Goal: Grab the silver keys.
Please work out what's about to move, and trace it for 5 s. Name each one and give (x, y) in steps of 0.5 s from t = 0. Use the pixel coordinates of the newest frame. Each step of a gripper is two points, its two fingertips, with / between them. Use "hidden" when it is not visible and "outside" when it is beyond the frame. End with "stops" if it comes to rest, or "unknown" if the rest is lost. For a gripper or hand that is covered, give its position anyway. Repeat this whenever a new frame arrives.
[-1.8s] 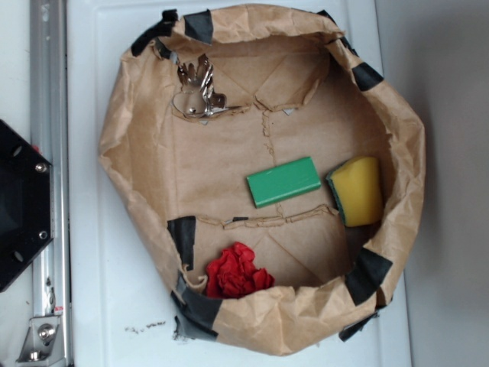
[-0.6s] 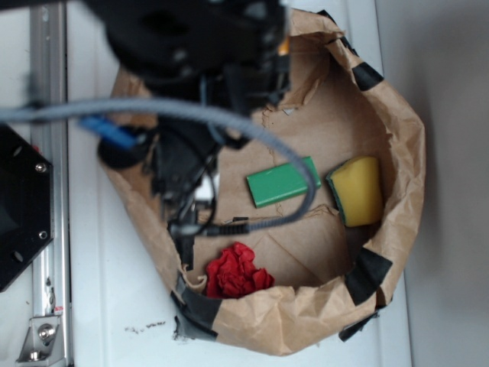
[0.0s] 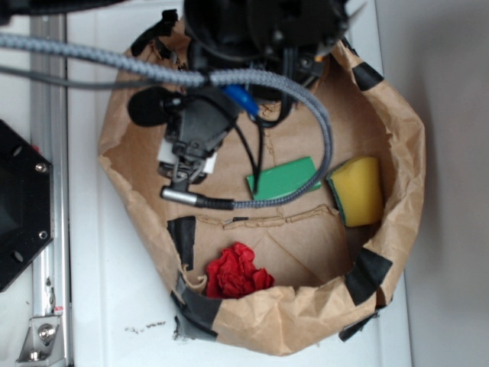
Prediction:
black robot gripper: (201, 153)/(252, 80) (201, 153)/(252, 80) (216, 155)/(255, 79) (243, 154)/(258, 73) (235, 148)/(251, 67) (233, 163)/(252, 81) (225, 178)/(236, 94) (228, 162)/(232, 84) (235, 138)/(236, 70) (236, 129)/(234, 75) (231, 121)/(231, 82)

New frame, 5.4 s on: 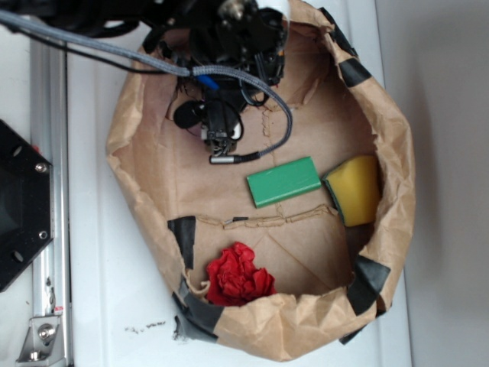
silver keys: (196, 92) (204, 97) (209, 100) (210, 101) (211, 101) (212, 102) (212, 106) (214, 110) hidden hidden hidden
black robot gripper: (222, 131)/(227, 79) (205, 134)/(212, 68) (200, 140)/(207, 66) (212, 152)/(217, 78) (223, 164)/(227, 90) (229, 159)/(231, 103) (230, 143)/(231, 117) (230, 136)/(231, 123) (236, 116)/(236, 103) (240, 115)/(241, 101) (240, 138)/(241, 124)

